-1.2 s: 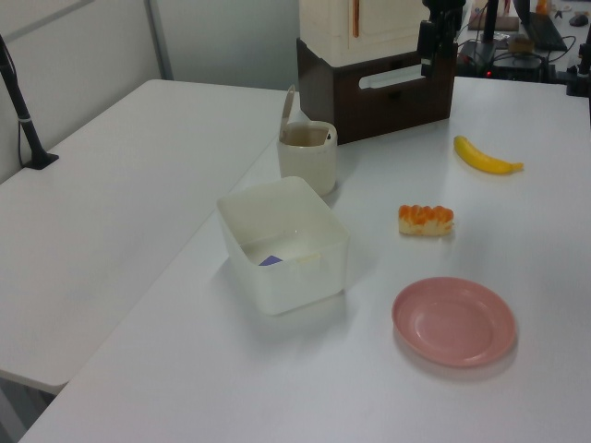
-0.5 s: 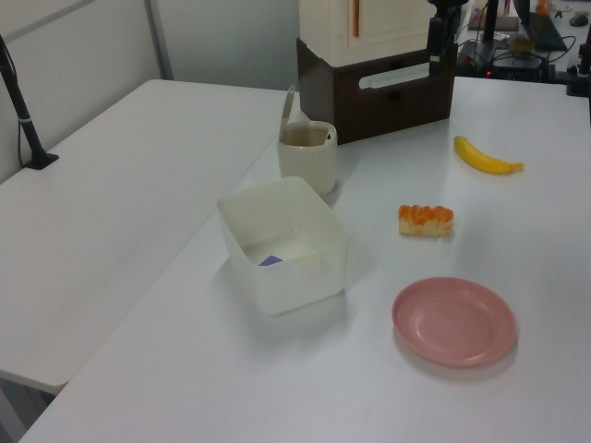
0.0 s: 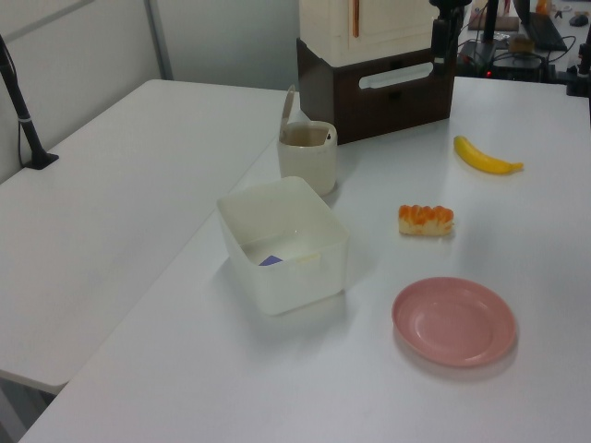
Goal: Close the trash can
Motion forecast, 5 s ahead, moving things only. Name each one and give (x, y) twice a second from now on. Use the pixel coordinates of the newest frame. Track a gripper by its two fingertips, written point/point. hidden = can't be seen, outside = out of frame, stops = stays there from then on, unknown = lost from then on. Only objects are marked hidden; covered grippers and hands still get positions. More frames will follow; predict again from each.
white trash can lid: (287, 113) (287, 113) (287, 113) (287, 113) (287, 113) (287, 113) (287, 113) (287, 113) (290, 114) (300, 123) (306, 131)
gripper: (450, 56)/(439, 74) (440, 52)/(426, 70) (431, 50)/(412, 65) (423, 55)/(406, 68) (345, 85)/(344, 85) (317, 74)/(317, 73) (278, 67)/(278, 67) (271, 90)/(271, 90) (282, 92)/(282, 92) (304, 115)/(304, 115) (317, 129)/(317, 129)

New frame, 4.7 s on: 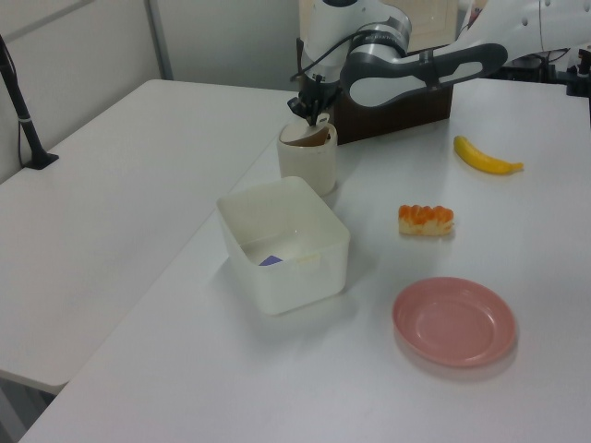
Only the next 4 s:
gripper: (309, 120)/(309, 121) (319, 133)/(319, 133) (322, 135)/(322, 135) (320, 100)/(320, 100) (372, 94)/(372, 94) (441, 81)/(441, 81) (445, 79)/(442, 83) (448, 67)/(435, 82) (451, 60)/(437, 74)

